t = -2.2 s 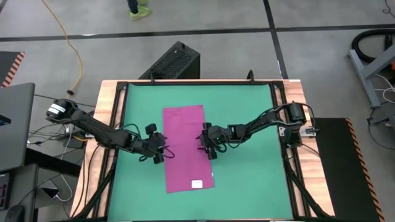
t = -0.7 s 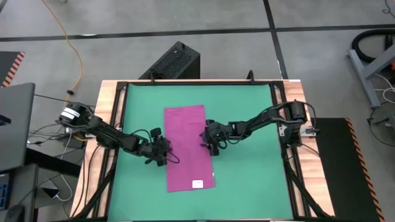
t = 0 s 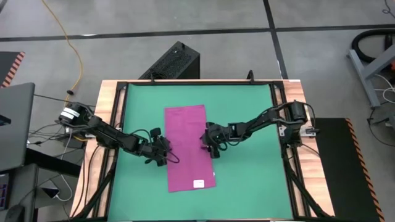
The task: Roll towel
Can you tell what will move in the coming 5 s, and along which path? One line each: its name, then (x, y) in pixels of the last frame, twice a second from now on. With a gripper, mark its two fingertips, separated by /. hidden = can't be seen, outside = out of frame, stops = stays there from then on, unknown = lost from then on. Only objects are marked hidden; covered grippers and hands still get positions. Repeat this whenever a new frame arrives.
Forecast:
magenta towel: (188, 149) (189, 148) (189, 148) (190, 148) (191, 148) (191, 146) (194, 142) (197, 134) (201, 121) (200, 97) (198, 91)
robot's left gripper: (167, 143)/(168, 149) (166, 143)/(167, 150) (167, 143)/(168, 149) (168, 143)/(169, 149) (167, 143)/(168, 149) (166, 144)/(167, 146) (170, 139)/(170, 139) (181, 127)/(181, 127) (183, 106)/(183, 106) (182, 81)/(182, 81) (183, 74)/(183, 74)
robot's right gripper: (201, 148)/(200, 138) (205, 148)/(204, 139) (203, 144)/(202, 135) (204, 145)/(204, 136) (208, 144)/(208, 137) (207, 142)/(207, 140) (203, 138)/(203, 138) (206, 128)/(206, 128) (210, 108)/(210, 108) (214, 87)/(215, 86) (214, 83)/(214, 83)

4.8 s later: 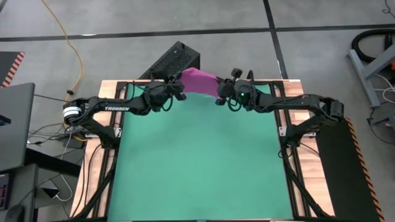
magenta towel: (199, 83) (196, 102) (197, 125) (201, 144) (201, 148) (202, 150) stops
robot's left gripper: (181, 72)/(181, 72) (181, 92)/(181, 92) (179, 125)/(179, 125) (178, 148)/(179, 150) (177, 155)/(177, 160) (183, 153)/(183, 155) (183, 153)/(182, 155) (181, 152)/(180, 154) (185, 151)/(185, 152) (183, 141)/(183, 142) (176, 151)/(176, 153)
robot's right gripper: (216, 78)/(216, 78) (208, 103)/(209, 103) (205, 135)/(205, 135) (211, 163)/(211, 160) (216, 174)/(213, 166) (213, 165)/(213, 160) (214, 174)/(214, 166) (210, 179)/(209, 170) (207, 183)/(207, 175) (209, 181)/(209, 174) (211, 180)/(211, 172)

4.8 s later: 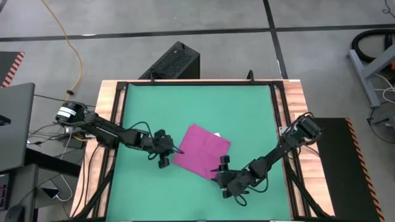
magenta towel: (201, 152) (201, 152) (201, 152) (202, 152) (202, 154) (200, 157) (198, 159) stops
robot's left gripper: (175, 151)/(175, 152) (177, 153)/(177, 154) (177, 152)/(179, 156) (177, 156)/(179, 160) (179, 162)/(179, 163) (181, 169)/(181, 169) (179, 174)/(179, 174) (180, 173)/(180, 173) (180, 172)/(180, 172) (180, 172)/(180, 172) (181, 176)/(181, 176)
robot's right gripper: (211, 180)/(211, 172) (212, 181)/(211, 173) (212, 181)/(211, 173) (212, 181)/(211, 173) (212, 181)/(212, 173) (212, 181)/(212, 173) (215, 188)/(214, 181) (215, 187)/(214, 179) (216, 187)/(215, 179) (216, 184)/(216, 180) (213, 176)/(213, 175)

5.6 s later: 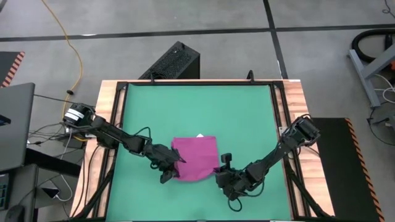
magenta towel: (195, 158) (193, 159) (192, 161) (191, 165) (191, 166) (192, 168) (193, 168) (193, 168) (194, 169) (195, 169) (197, 171)
robot's left gripper: (180, 176)/(180, 176) (179, 176)/(179, 176) (177, 181)/(177, 181) (175, 190)/(175, 190) (176, 191)/(176, 191) (175, 173)/(175, 173) (164, 161)/(164, 161) (167, 160)/(167, 160) (168, 161)/(168, 161) (168, 158)/(168, 158) (172, 160)/(172, 160)
robot's right gripper: (213, 170)/(213, 169) (213, 167)/(213, 167) (213, 169)/(213, 169) (214, 169)/(214, 169) (214, 169)/(214, 169) (215, 173)/(215, 173) (215, 173)/(215, 173) (215, 173)/(215, 173) (215, 173)/(215, 173) (218, 179)/(218, 179) (220, 183)/(220, 182)

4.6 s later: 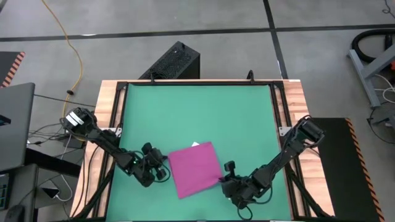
robot's left gripper: (168, 157)/(168, 157) (174, 161)/(174, 161) (174, 161)/(174, 161) (172, 158)/(172, 158) (174, 156)/(174, 156) (176, 152)/(176, 152) (178, 153)/(178, 153) stops
robot's right gripper: (219, 181)/(219, 180) (220, 182)/(219, 182) (219, 182)/(219, 181) (222, 188)/(221, 182) (220, 192)/(218, 183) (202, 194)/(199, 185) (182, 182)/(181, 173) (179, 200)/(177, 191) (180, 195)/(179, 187) stops

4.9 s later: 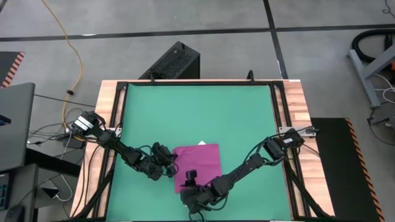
robot's left gripper: (178, 156)/(178, 156) (178, 156)/(178, 156) (178, 156)/(178, 156) (178, 155)/(178, 155) (178, 159)/(178, 159) (179, 161)/(179, 161) (180, 165)/(180, 165) (179, 165)/(179, 165) stops
robot's right gripper: (181, 194)/(181, 186) (183, 193)/(183, 187) (184, 193)/(184, 192) (185, 197)/(185, 196) (186, 198)/(186, 196) (187, 197)/(186, 195) (187, 198)/(187, 196) (191, 205)/(189, 199) (209, 209)/(208, 202) (213, 197)/(212, 191) (215, 192)/(215, 187)

